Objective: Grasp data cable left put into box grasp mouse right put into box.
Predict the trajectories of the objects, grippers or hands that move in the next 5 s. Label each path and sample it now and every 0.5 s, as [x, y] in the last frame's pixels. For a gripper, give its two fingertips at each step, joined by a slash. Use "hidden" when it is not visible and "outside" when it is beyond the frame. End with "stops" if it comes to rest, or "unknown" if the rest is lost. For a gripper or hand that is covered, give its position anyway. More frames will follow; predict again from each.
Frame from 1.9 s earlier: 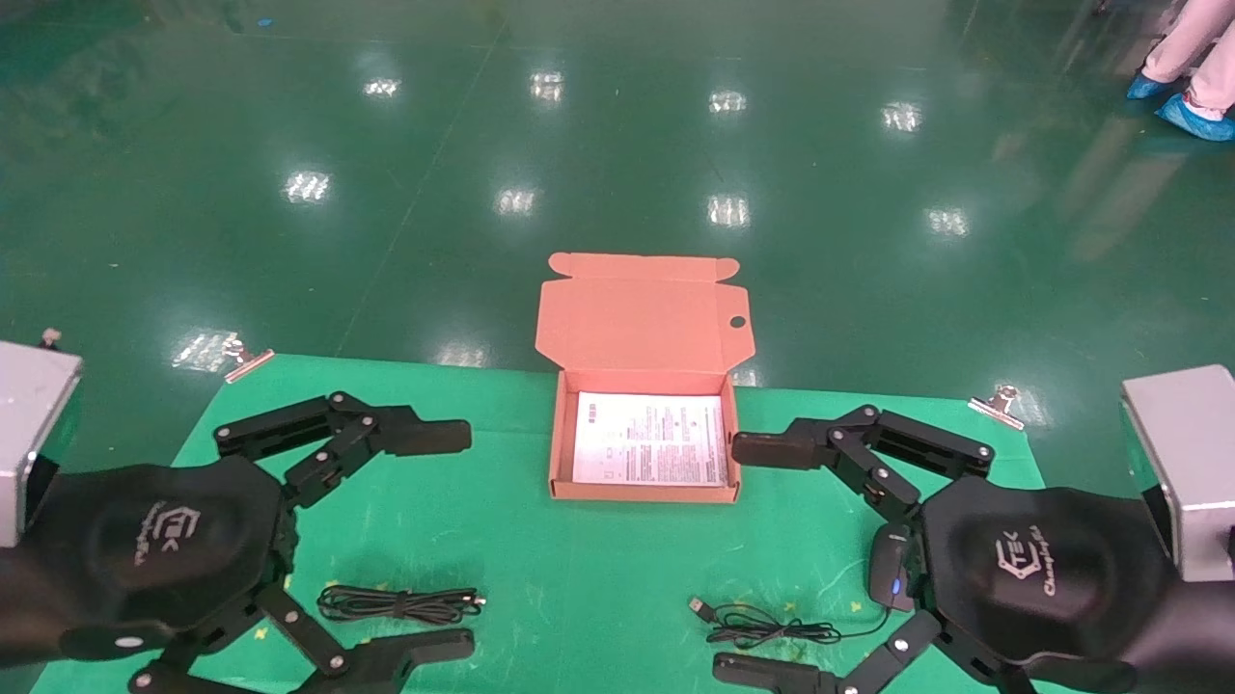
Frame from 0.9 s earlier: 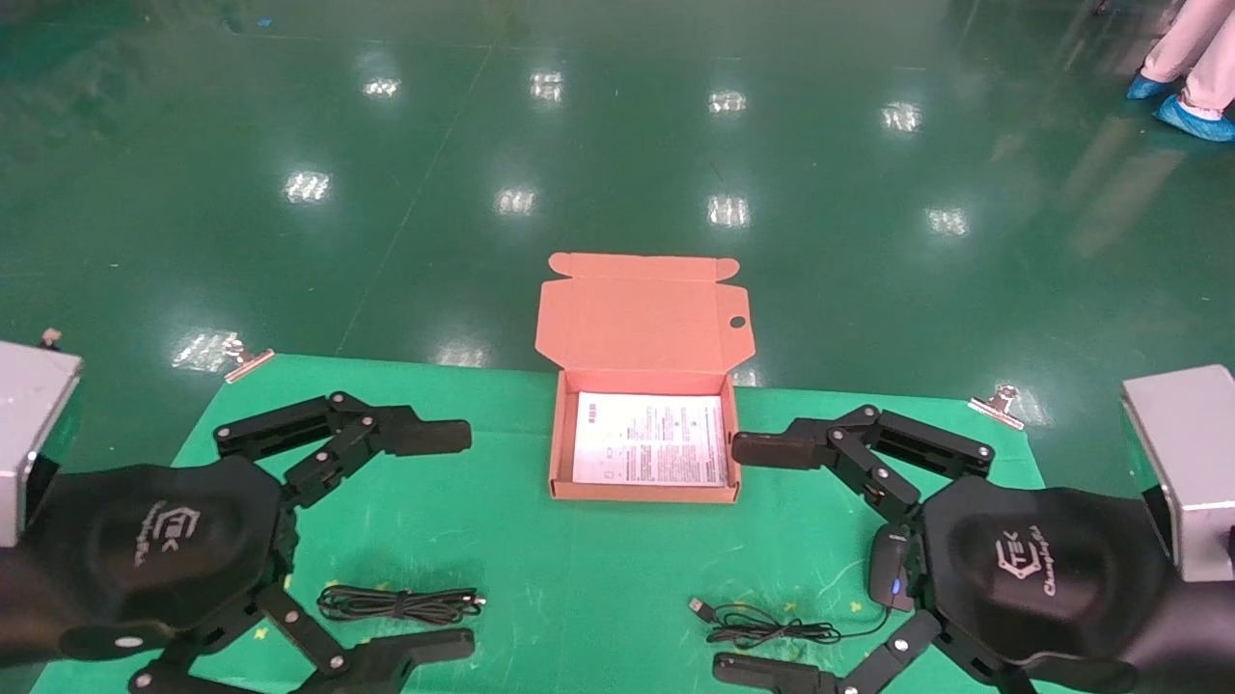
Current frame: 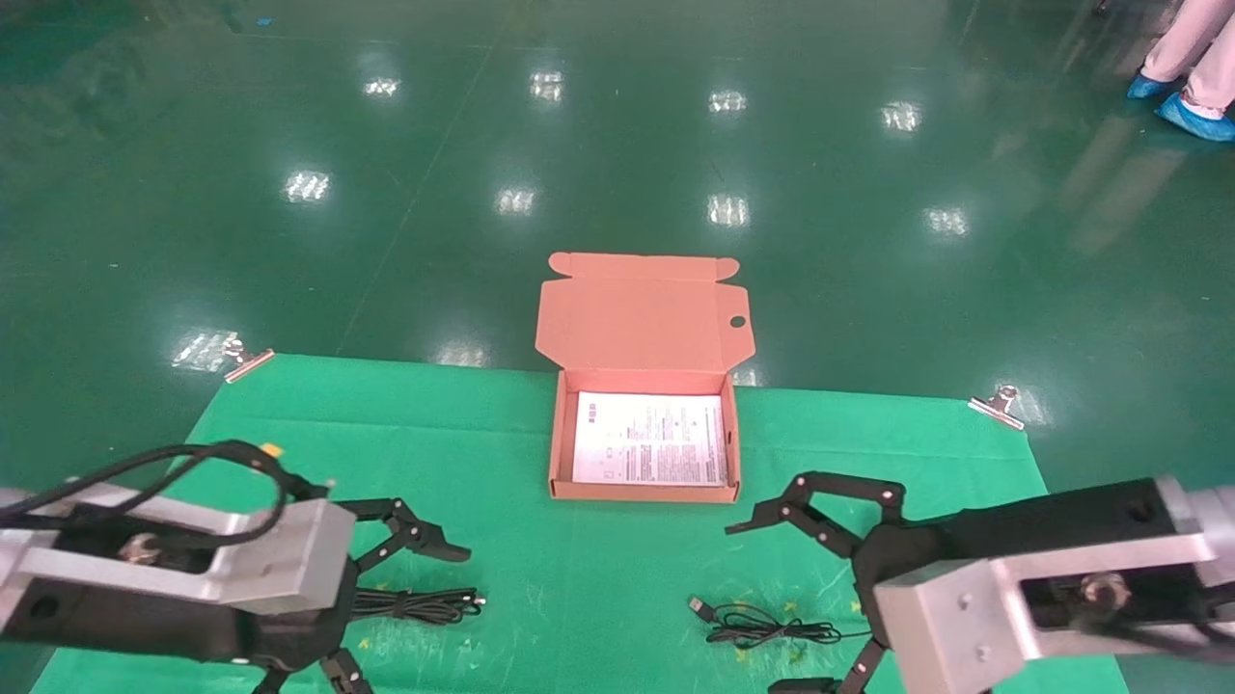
black coiled data cable: [399, 605] [399, 605] [399, 605] [399, 605] [399, 605] [399, 605] [399, 605] [399, 605] [395, 599] [387, 589] [373, 556]
black wired mouse: hidden hidden hidden [893, 565] [893, 565] [893, 565] [893, 565] [893, 565] [894, 562] [896, 557] [911, 531]
robot's left gripper: outside/[458, 592] outside/[403, 614] [342, 685]/[375, 594] [347, 660]/[369, 577] [363, 647]/[380, 568] [367, 646]/[383, 570] [363, 647]/[377, 573] [367, 641]/[379, 578] [373, 626]/[379, 594] [374, 613]/[377, 602] [341, 543]/[343, 535]
robot's right gripper: [779, 677]/[742, 554] [817, 630]/[765, 544] [832, 637]/[783, 559] [824, 657]/[783, 578] [818, 652]/[778, 578] [823, 661]/[786, 589] [819, 655]/[787, 584] [815, 651]/[787, 590] [805, 638]/[790, 605] [801, 623]/[797, 614] [862, 506]/[861, 501]

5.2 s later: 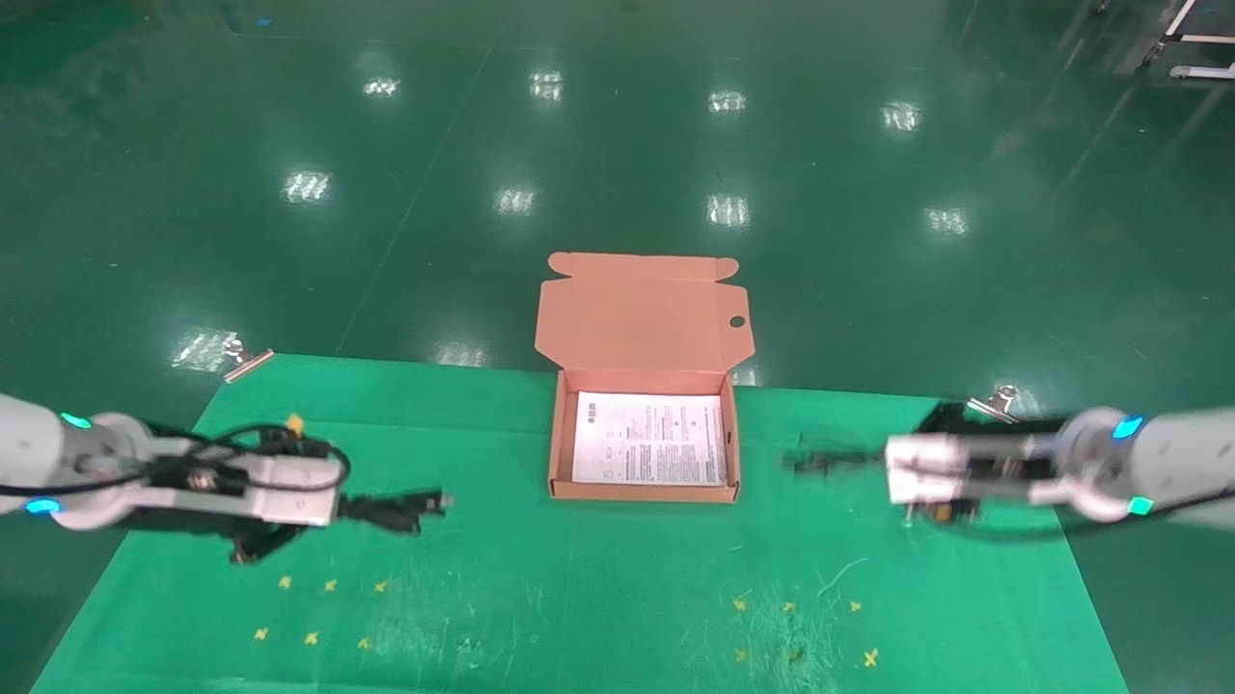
black coiled data cable: [359, 509] [383, 282] [444, 139] [444, 117] [440, 165] [407, 241] [376, 255] [374, 259] [373, 263] [383, 267] [400, 273]
black wired mouse: [940, 486] [821, 326] [712, 214] [751, 178] [697, 228] [667, 290] [650, 326] [630, 385] [610, 443] [622, 457] [636, 460]
robot's left gripper: [333, 469]/[335, 461] [375, 268]/[376, 259] [412, 148]/[412, 138] [413, 124]/[413, 115] [409, 186]/[410, 178] [366, 254]/[366, 246] [331, 271]/[332, 263] [329, 273]/[330, 265] [329, 273]/[329, 265] [329, 273]/[330, 266] [381, 283]/[382, 276]
robot's right gripper: [880, 407]/[880, 402] [811, 194]/[812, 189] [734, 56]/[735, 50] [727, 34]/[728, 28] [694, 95]/[695, 90] [641, 177]/[641, 172] [604, 250]/[604, 246] [584, 323]/[585, 318] [612, 370]/[613, 366] [642, 383]/[643, 379] [670, 367]/[674, 350]

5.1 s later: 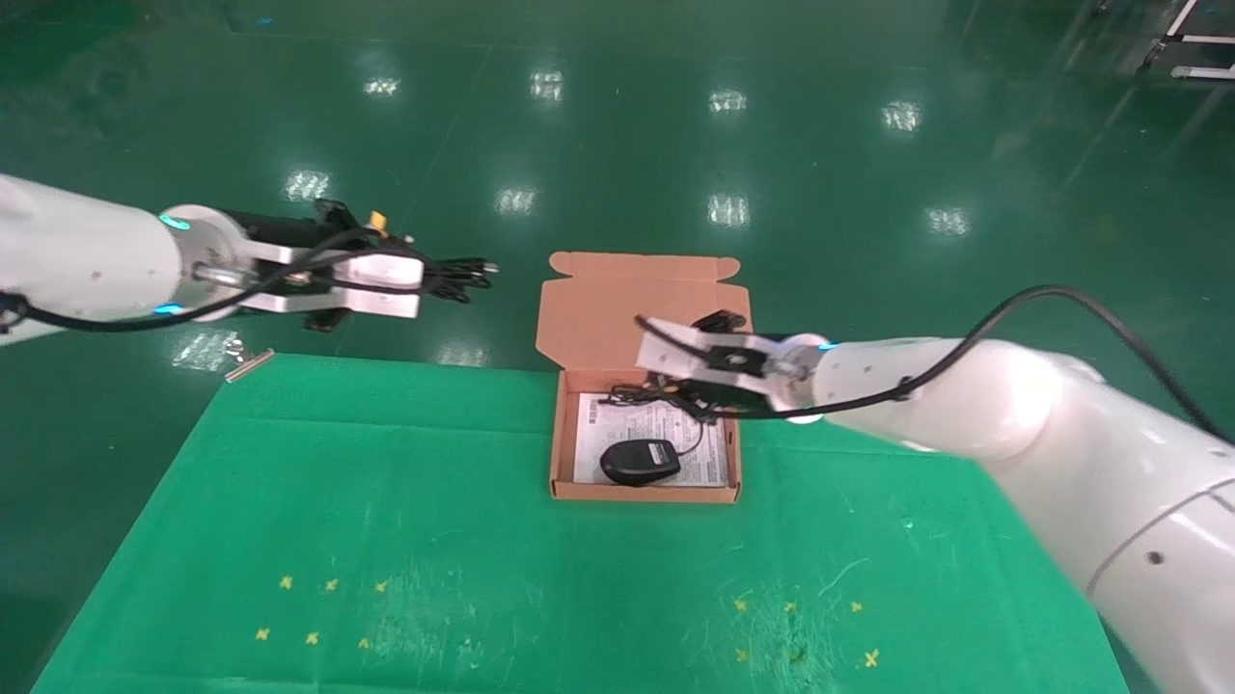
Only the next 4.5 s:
black coiled data cable: [403, 274] [532, 303] [619, 349] [646, 400] [654, 425] [653, 430] stops
robot's left gripper: [404, 286]/[406, 278] [529, 309]/[531, 302] [599, 354]/[601, 347] [618, 404]/[620, 398] [624, 424]/[626, 417] [621, 424]/[626, 411] [611, 333]/[619, 301] [592, 298]/[593, 235] [597, 394]/[575, 317] [582, 442]/[551, 355]
robot's right gripper: [688, 356]/[693, 335] [795, 310]/[812, 260] [873, 299]/[900, 227] [916, 300]/[949, 223] [917, 297]/[950, 218] [916, 296]/[948, 217] [918, 246]/[954, 162] [906, 253]/[936, 168] [815, 388]/[847, 313] [745, 477]/[776, 394]

